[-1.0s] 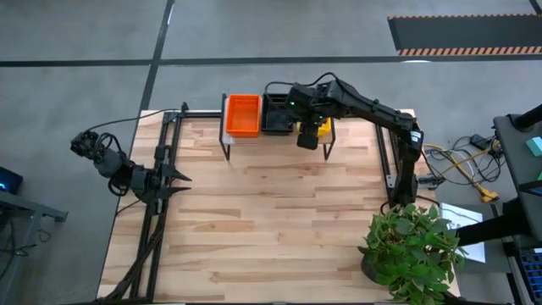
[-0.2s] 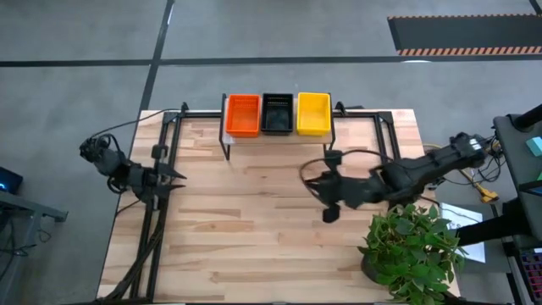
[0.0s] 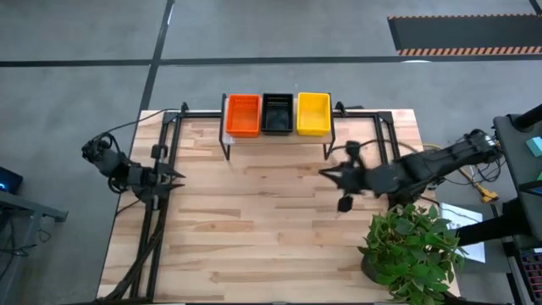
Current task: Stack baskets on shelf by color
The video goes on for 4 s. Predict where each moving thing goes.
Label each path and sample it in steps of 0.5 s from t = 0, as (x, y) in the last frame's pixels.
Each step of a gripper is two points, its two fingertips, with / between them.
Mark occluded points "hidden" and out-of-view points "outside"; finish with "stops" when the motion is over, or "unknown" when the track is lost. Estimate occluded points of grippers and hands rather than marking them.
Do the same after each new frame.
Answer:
robot's left gripper: (184, 178)/(184, 184) (193, 184)/(193, 189) (195, 184)/(194, 189) (201, 189)/(200, 195) (206, 195)/(206, 200) stops
robot's right gripper: (316, 173)/(316, 173) (347, 161)/(347, 161) (358, 167)/(358, 167) (356, 166)/(356, 166) (341, 180)/(341, 180) (342, 168)/(342, 168) stops

